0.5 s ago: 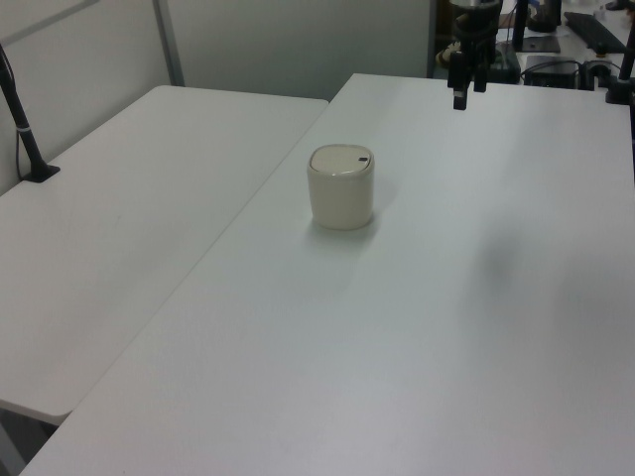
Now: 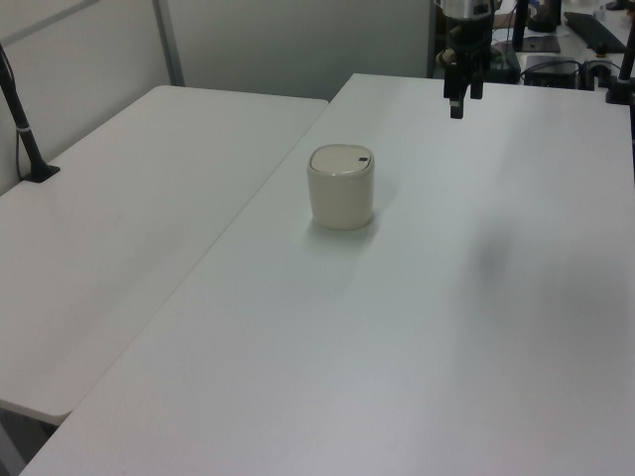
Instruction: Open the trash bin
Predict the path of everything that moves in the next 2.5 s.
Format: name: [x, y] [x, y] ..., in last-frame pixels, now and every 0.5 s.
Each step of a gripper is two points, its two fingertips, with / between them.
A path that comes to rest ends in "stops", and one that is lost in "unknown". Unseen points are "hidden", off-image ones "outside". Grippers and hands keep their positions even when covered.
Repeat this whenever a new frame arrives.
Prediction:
gripper: [476, 100]/[457, 118] [470, 99]/[453, 116] [427, 108]/[426, 110] [370, 133]/[370, 133] [349, 154]/[349, 155] [371, 143]/[370, 144]

